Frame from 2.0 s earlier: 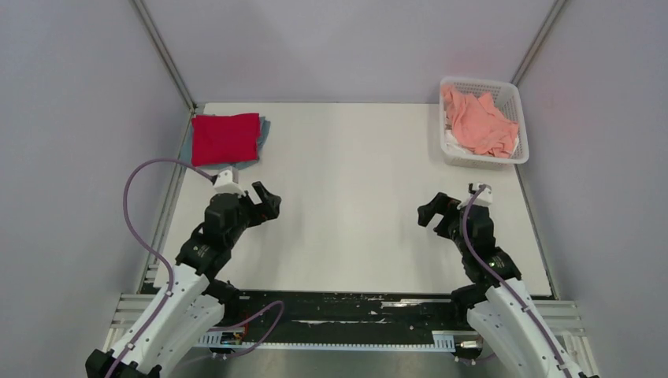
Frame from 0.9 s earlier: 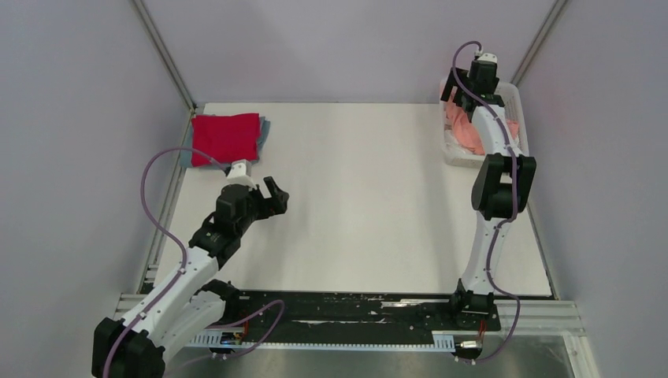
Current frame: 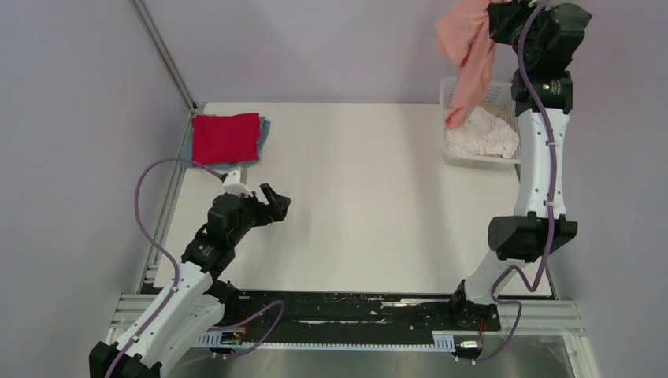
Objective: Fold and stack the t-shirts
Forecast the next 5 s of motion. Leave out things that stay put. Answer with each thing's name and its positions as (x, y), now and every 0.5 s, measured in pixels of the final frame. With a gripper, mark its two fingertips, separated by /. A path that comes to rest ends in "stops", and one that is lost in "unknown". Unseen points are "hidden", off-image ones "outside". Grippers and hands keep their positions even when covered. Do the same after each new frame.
salmon pink t-shirt: (472, 50) (342, 92) (373, 199) (382, 206) (382, 206) (382, 206) (385, 208) (396, 215) (400, 217) (399, 217) (394, 214)
robot's left gripper: (264, 203)/(288, 198) (256, 211)/(280, 204) (250, 223)/(274, 213) (263, 228)/(287, 217) (264, 226)/(287, 215) (267, 228)/(290, 218) (286, 204)/(310, 195) (318, 190)/(340, 184) (349, 175)/(371, 172) (369, 191)/(380, 189) (358, 187)/(358, 187)
robot's right gripper: (492, 6)/(494, 7) (359, 34)/(361, 33) (409, 169)/(421, 175) (391, 189)/(422, 188) (344, 208)/(364, 195) (366, 191)/(368, 190) (429, 190)/(431, 190) (474, 187)/(476, 188) (474, 187)/(476, 188) (473, 187)/(475, 187) (466, 184)/(468, 185)

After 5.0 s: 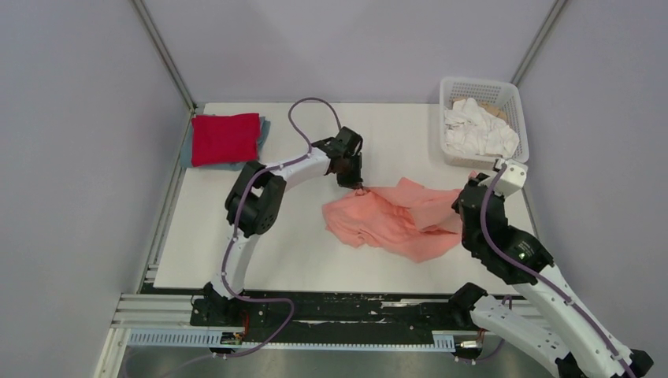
salmon pink t-shirt: (397, 217) (352, 169) (369, 162) (336, 197) (332, 211) (327, 209) (327, 209) (349, 212) (359, 215) stops
robot's left gripper: (361, 188)/(361, 188) (313, 133)/(313, 133) (239, 122)/(239, 122) (229, 73)/(229, 73) (295, 127)/(318, 130) (279, 124)/(306, 122) (276, 209)/(299, 200) (276, 195)/(300, 185) (291, 197)/(311, 188) (294, 183)/(314, 176) (293, 172)/(309, 165)
robot's right gripper: (468, 185)/(469, 186) (456, 137)/(457, 138) (498, 116)/(500, 115) (500, 105)/(502, 104) (426, 140)/(436, 143) (396, 146)/(427, 152) (352, 230)/(380, 228) (378, 221)/(404, 227) (405, 220)/(432, 231) stops

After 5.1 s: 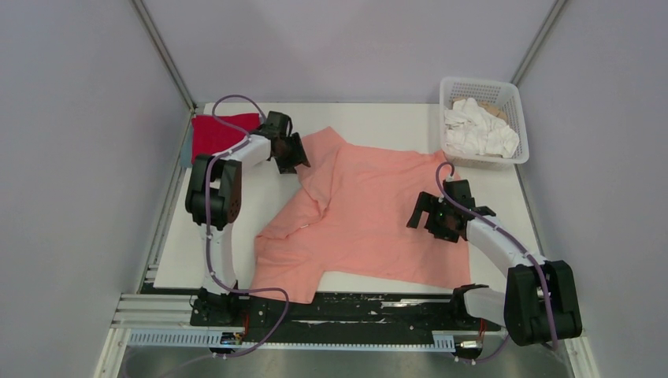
salmon pink t-shirt: (361, 216) (361, 216) (354, 212) (349, 208) (349, 208) (348, 204) (349, 201) stops
robot's left gripper: (298, 172)/(310, 166) (306, 166)/(306, 166) (282, 142)/(282, 142) (263, 131)/(282, 125) (274, 163)/(297, 156) (273, 200)/(295, 188) (266, 191)/(287, 178) (260, 186)/(283, 172) (265, 263)/(294, 253) (254, 286)/(275, 272) (263, 275)/(266, 272)
robot's right gripper: (408, 224)/(436, 235) (410, 224)/(437, 235) (411, 224)/(438, 235) (411, 223)/(439, 233) (399, 225)/(427, 231) (403, 231)/(431, 240) (414, 224)/(441, 237) (419, 215)/(446, 228) (427, 210)/(455, 223) stops

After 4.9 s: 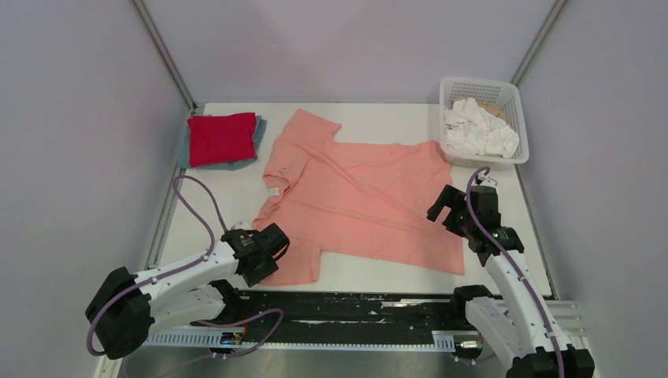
robot's left gripper: (258, 279)/(269, 271) (278, 274)/(278, 274) (287, 291)/(287, 291) (301, 279)/(301, 279) (301, 276)/(301, 276) (299, 275)/(299, 275) (299, 280)/(299, 280) (295, 296)/(295, 296) (302, 244)/(302, 244) (289, 205)/(289, 205) (281, 184)/(281, 184)
robot's right gripper: (430, 211)/(458, 225) (433, 219)/(460, 236) (434, 223)/(462, 242) (432, 235)/(456, 259) (432, 251)/(451, 272) (442, 258)/(443, 259) (445, 237)/(446, 238) (447, 246)/(448, 247) (446, 238)/(447, 239) (445, 215)/(446, 216) (449, 203)/(450, 203)

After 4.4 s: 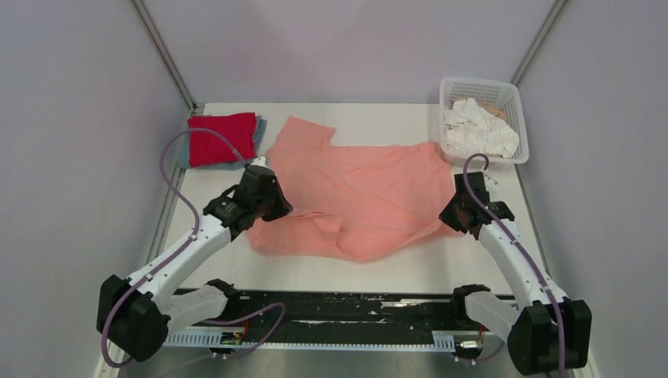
salmon pink t-shirt: (353, 195) (350, 191) (348, 186) (348, 185) (348, 186) (345, 209) (342, 226) (340, 231) stops
robot's left gripper: (290, 207)/(290, 207) (281, 188)/(281, 188) (277, 173)/(277, 173) (266, 167)/(289, 154) (280, 203)/(301, 189) (275, 231)/(296, 216) (269, 250)/(290, 233) (261, 252)/(284, 235) (249, 196)/(274, 180) (252, 151)/(276, 138) (266, 152)/(288, 141)
robot's right gripper: (445, 219)/(446, 220) (449, 203)/(450, 203) (447, 200)/(449, 201) (445, 180)/(470, 199) (409, 199)/(434, 213) (409, 225)/(433, 240) (410, 253)/(435, 272) (415, 257)/(441, 275) (422, 212)/(448, 227) (419, 179)/(448, 192) (418, 175)/(447, 187)

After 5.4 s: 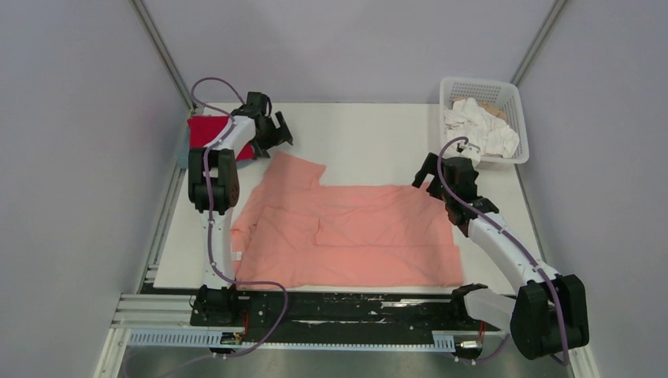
salmon pink t-shirt: (340, 232) (340, 232) (340, 233) (340, 233) (341, 234) (343, 237) (344, 242) (344, 248) (344, 250) (345, 249) (351, 238)
robot's left gripper: (271, 156)/(293, 145) (287, 157)/(289, 156) (288, 162)/(288, 162) (288, 159)/(288, 159) (286, 161)/(286, 161) (285, 178)/(285, 178) (275, 204)/(275, 204) (267, 214)/(267, 214) (263, 252)/(266, 250) (265, 251)/(287, 236) (287, 234)/(309, 219)
robot's right gripper: (418, 175)/(447, 186) (417, 179)/(445, 190) (417, 174)/(442, 184) (430, 181)/(446, 188) (440, 187)/(441, 187) (438, 187)/(439, 187) (444, 195)/(446, 196) (448, 197)/(449, 197) (450, 216)/(455, 218) (419, 206)/(450, 216) (394, 216)/(423, 223)

